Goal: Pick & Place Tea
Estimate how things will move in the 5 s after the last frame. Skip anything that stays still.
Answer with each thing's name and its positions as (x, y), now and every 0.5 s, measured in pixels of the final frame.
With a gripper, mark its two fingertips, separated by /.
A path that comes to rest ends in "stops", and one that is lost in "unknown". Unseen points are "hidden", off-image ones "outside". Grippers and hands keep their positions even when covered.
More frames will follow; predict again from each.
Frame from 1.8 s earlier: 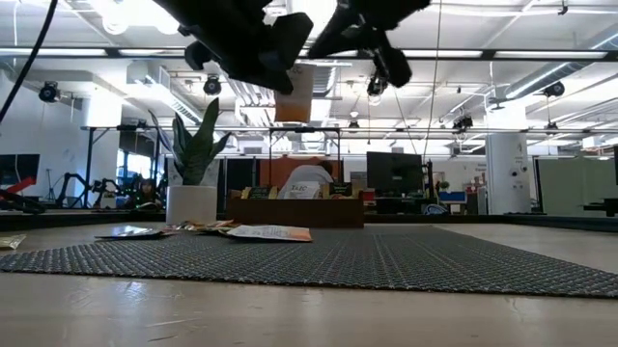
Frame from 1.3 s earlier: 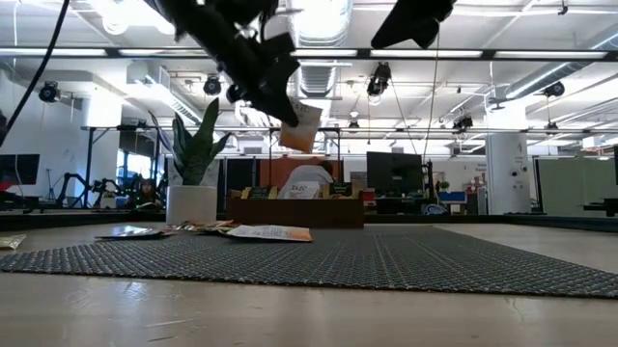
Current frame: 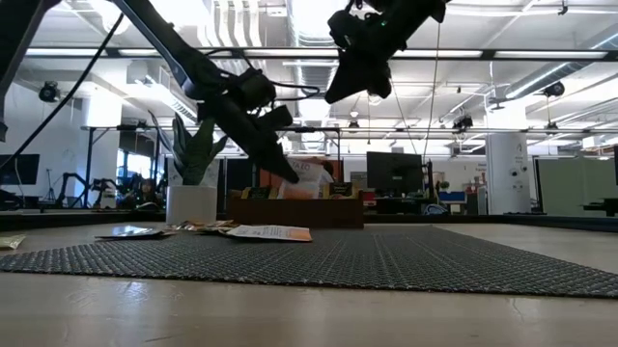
white and orange Tazo tea packet: (300, 182) (300, 195) (300, 200) stops
white and orange Tazo tea packet: (270, 232) (270, 232) (270, 232) (270, 232) (270, 232) (270, 232) (270, 232) (270, 232) (270, 232) (277, 232) (284, 232)
robot's left gripper: (296, 181)/(296, 181) (292, 195)/(292, 195) (291, 196)/(292, 196) (290, 171)/(292, 171) (293, 146)/(294, 144) (285, 145)/(286, 141) (277, 126)/(280, 120) (231, 164)/(236, 158) (226, 191)/(234, 180) (238, 205)/(247, 193) (259, 248)/(269, 238)
robot's right gripper: (326, 101)/(326, 101) (327, 102)/(327, 102) (329, 104)/(329, 104) (329, 104)/(329, 104) (341, 114)/(341, 114) (349, 122)/(349, 122) (350, 99)/(350, 99) (327, 116)/(327, 116) (312, 195)/(312, 195) (305, 212)/(305, 212) (300, 203)/(302, 209)

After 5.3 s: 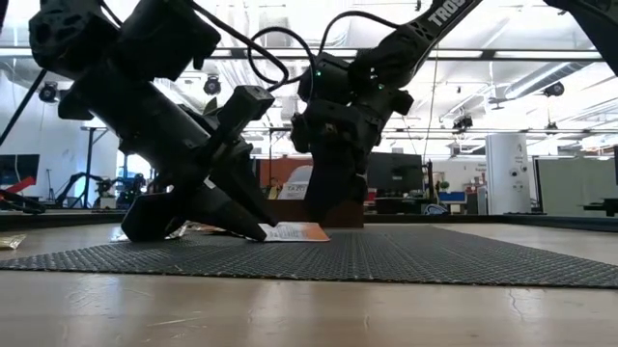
white and orange Tazo tea packet: (289, 231) (298, 224) (304, 219) (309, 185) (340, 120) (352, 62) (342, 38) (334, 26) (323, 21) (314, 25) (309, 36)
robot's left gripper: (254, 256)/(264, 247) (263, 249)/(274, 241) (267, 245)/(277, 237) (288, 221)/(299, 210) (315, 140)/(324, 129) (310, 74)/(318, 57) (312, 43)/(318, 23) (307, 20)/(313, 0) (314, 20)/(318, 0) (312, 21)/(312, 20) (307, 33)/(307, 33)
robot's right gripper: (306, 209)/(310, 217) (310, 217)/(314, 225) (314, 219)/(314, 219) (310, 167)/(310, 167) (353, 126)/(353, 126) (361, 54)/(362, 54) (344, 33)/(345, 33) (342, 24)/(343, 25) (319, 20)/(319, 20) (313, 28)/(313, 28) (323, 36)/(327, 41)

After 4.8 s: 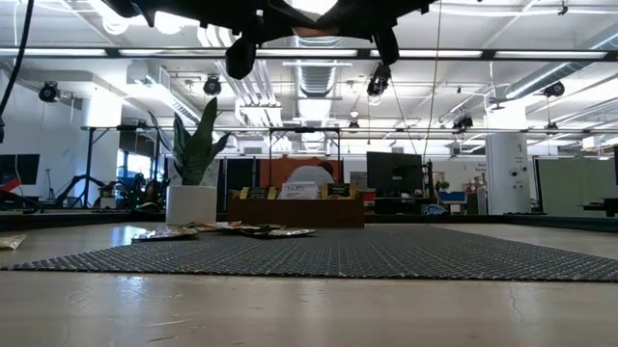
white and orange Tazo tea packet: (314, 29) (302, 47) (294, 62) (289, 77) (290, 80) (295, 95) (299, 110) (296, 143) (293, 176) (301, 181) (302, 181)
robot's left gripper: (311, 26)/(311, 26) (304, 51)/(304, 51) (295, 71)/(296, 70) (288, 87)/(288, 87) (288, 87)/(288, 87) (281, 98)/(283, 96) (261, 104)/(268, 97) (227, 67)/(234, 55) (216, 72)/(223, 65) (213, 81)/(221, 75) (217, 94)/(225, 89)
robot's right gripper: (315, 31)/(316, 33) (335, 27)/(338, 34) (323, 46)/(323, 51) (299, 57)/(298, 61) (296, 64)/(295, 66) (296, 66)/(296, 66) (306, 97)/(306, 97) (294, 153)/(294, 153) (297, 169)/(297, 169) (308, 168)/(308, 168) (313, 171)/(313, 171)

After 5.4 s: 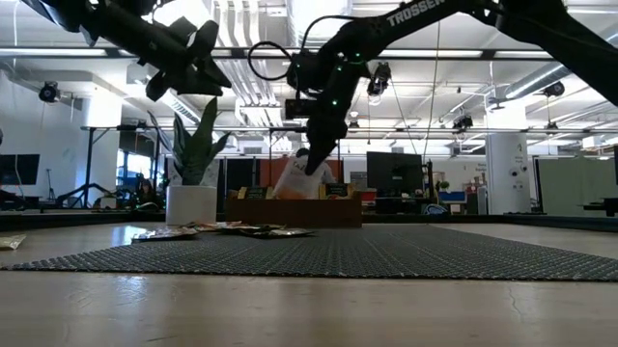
white and orange Tazo tea packet: (297, 183) (298, 179) (284, 144) (277, 126) (277, 124) (279, 125) (281, 125) (281, 126) (286, 134) stops
robot's left gripper: (222, 93)/(230, 86) (222, 93)/(230, 86) (225, 96)/(233, 88) (254, 114)/(261, 108) (261, 139)/(267, 134) (262, 128)/(269, 122) (263, 122)/(268, 117) (263, 123)/(263, 123) (270, 148)/(270, 148) (270, 132)/(270, 132) (269, 132)/(269, 132)
robot's right gripper: (308, 174)/(308, 174) (310, 174)/(310, 174) (305, 156)/(305, 156) (294, 122)/(294, 122) (286, 118)/(286, 118) (295, 123)/(295, 123) (296, 123)/(296, 123) (295, 122)/(295, 122) (290, 115)/(290, 115) stops

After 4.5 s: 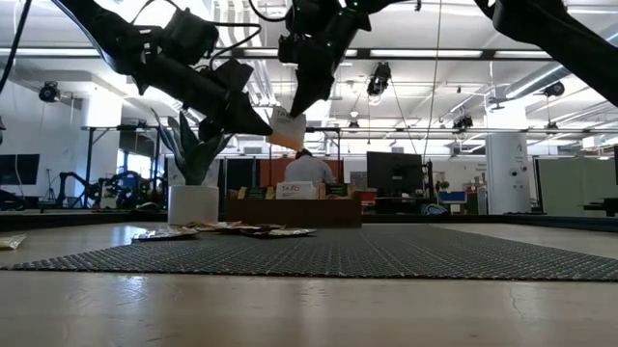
white and orange Tazo tea packet: (286, 129) (286, 131) (287, 135) (294, 145) (288, 162) (291, 183) (293, 197) stops
robot's left gripper: (270, 132)/(270, 132) (269, 132)/(269, 132) (264, 136)/(270, 131) (256, 123)/(263, 116) (244, 120)/(251, 113) (242, 122)/(249, 115) (240, 125)/(247, 119) stops
robot's right gripper: (292, 116)/(292, 116) (294, 117)/(294, 117) (294, 117)/(294, 117) (294, 126)/(294, 126) (286, 142)/(286, 142) (287, 162)/(287, 162) (298, 181)/(298, 181) (296, 179)/(296, 179) (295, 163)/(298, 165) (295, 143)/(298, 145) (291, 140)/(293, 143)

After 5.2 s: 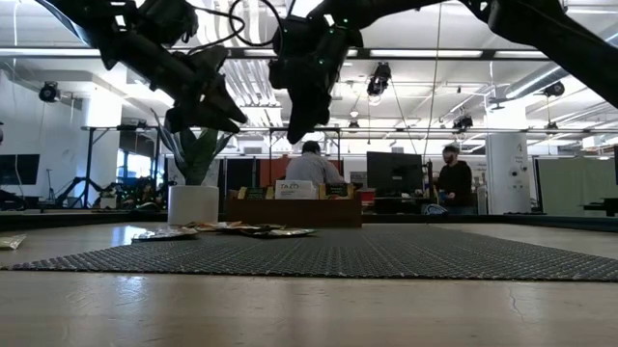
yellow-green tea packet: (6, 242) (6, 242) (6, 242) (6, 242) (6, 242) (6, 242) (6, 242) (8, 242) (17, 241) (72, 240) (104, 240)
robot's left gripper: (238, 131)/(244, 122) (233, 125)/(239, 115) (228, 117)/(235, 105) (195, 126)/(204, 111) (178, 120)/(187, 107) (148, 144)/(156, 135) (74, 204)/(83, 193) outside outside (33, 269)/(44, 262) (73, 271)/(92, 255)
robot's right gripper: (290, 139)/(291, 141) (282, 133)/(284, 136) (277, 126)/(278, 129) (291, 96)/(292, 99) (275, 94)/(277, 97) (237, 90)/(241, 95) (248, 115)/(252, 120) (245, 117)/(249, 121) (248, 129)/(252, 133) (213, 155)/(218, 162) (186, 169)/(193, 179)

